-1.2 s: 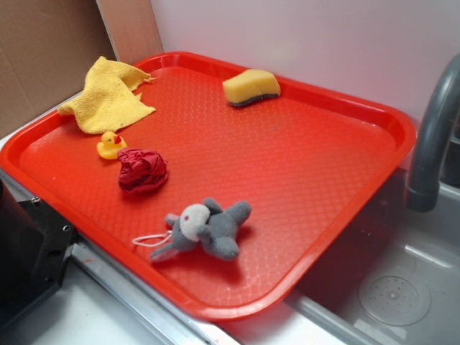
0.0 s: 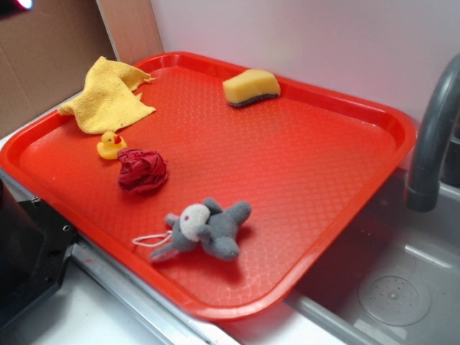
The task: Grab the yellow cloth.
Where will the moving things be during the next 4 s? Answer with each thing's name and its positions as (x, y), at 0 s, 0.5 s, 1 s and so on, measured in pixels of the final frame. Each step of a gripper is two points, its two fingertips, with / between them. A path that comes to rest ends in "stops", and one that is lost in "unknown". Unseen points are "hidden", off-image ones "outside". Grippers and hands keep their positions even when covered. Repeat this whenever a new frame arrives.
yellow cloth: (108, 97) (108, 97) (108, 98) (108, 102) (109, 104) (107, 102) (127, 67) (149, 27) (153, 10)
robot's right gripper: (28, 13)/outside (58, 53)/(103, 21) (75, 92)/(115, 66) (72, 113)/(111, 90) (86, 123)/(125, 102) (90, 121)/(116, 106) (102, 84)/(117, 78) (120, 30)/(136, 27) (121, 1)/(136, 0)

